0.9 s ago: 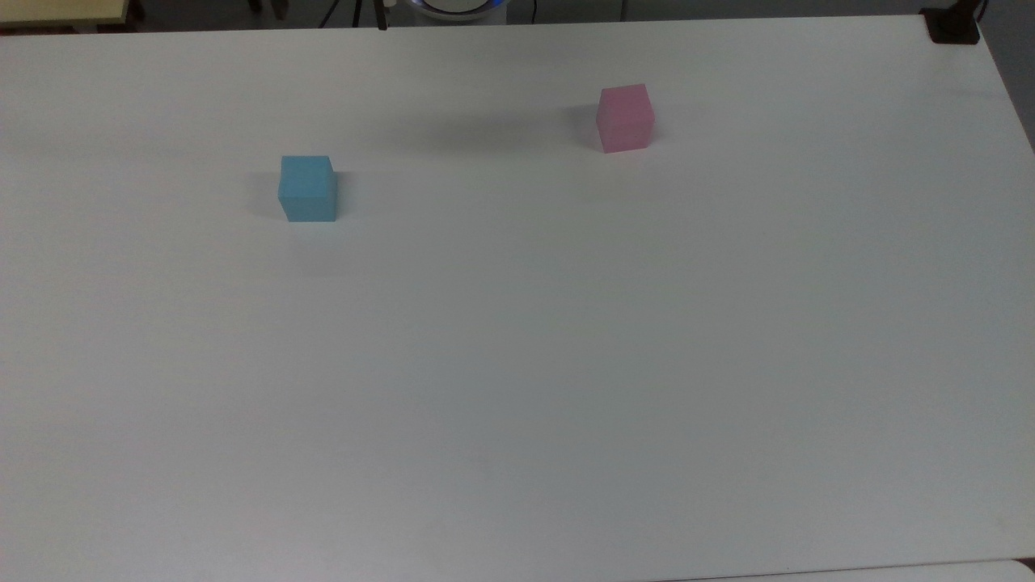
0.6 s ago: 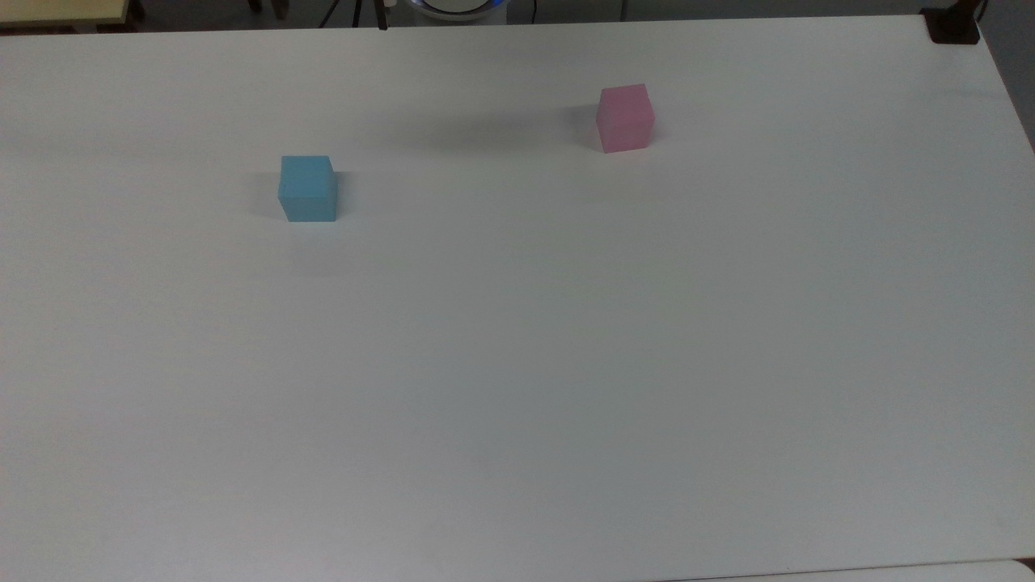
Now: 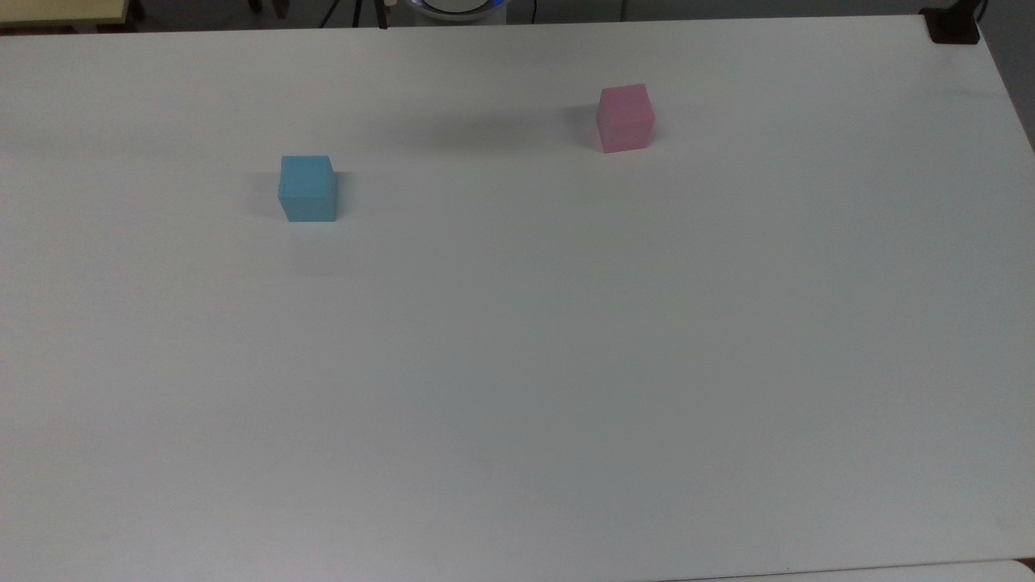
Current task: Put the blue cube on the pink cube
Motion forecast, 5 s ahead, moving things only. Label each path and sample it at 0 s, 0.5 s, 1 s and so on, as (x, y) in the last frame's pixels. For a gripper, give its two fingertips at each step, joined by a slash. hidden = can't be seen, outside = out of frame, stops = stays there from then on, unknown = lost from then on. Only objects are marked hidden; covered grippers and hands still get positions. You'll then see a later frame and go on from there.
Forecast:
blue cube: (307, 188) (307, 188) (307, 188) (307, 188) (307, 188) (308, 188) (310, 188) (311, 188) (311, 187) (314, 186) (363, 162)
black robot gripper: outside outside (247, 97)/(333, 97) (248, 151)/(327, 153) (253, 176)/(325, 177) (262, 181)/(327, 180) (260, 181)/(330, 181) (259, 180)/(333, 181) (264, 181)/(341, 183) (278, 181)/(345, 184) (335, 155)/(387, 157)

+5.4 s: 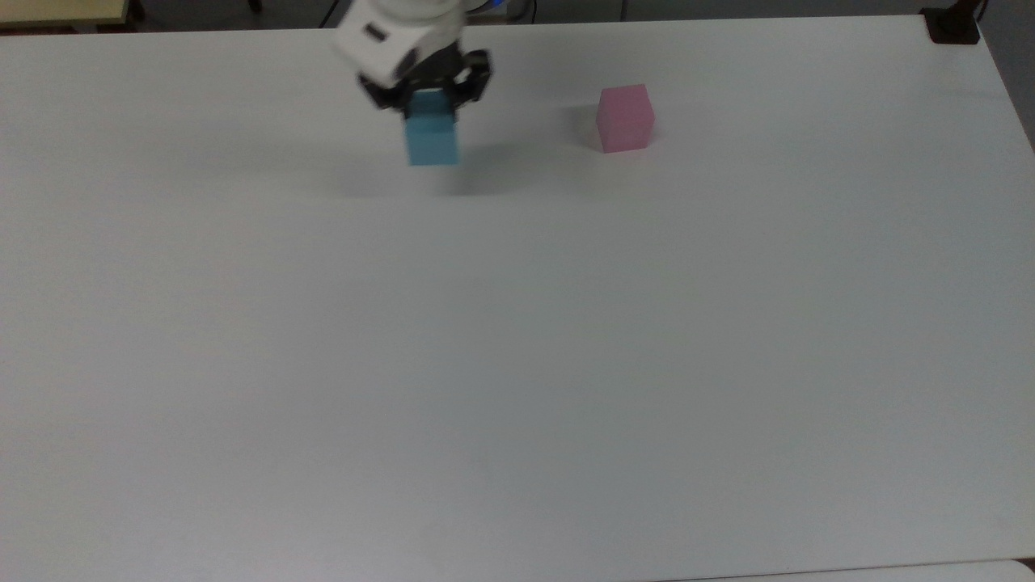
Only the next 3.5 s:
blue cube: (430, 126) (600, 87) (640, 84) (630, 84) stops
black robot gripper: (406, 118)/(454, 118) (578, 82)/(628, 74) (618, 79)/(668, 73) (605, 78)/(664, 76) (589, 62)/(665, 69) (577, 47)/(658, 58) outside outside

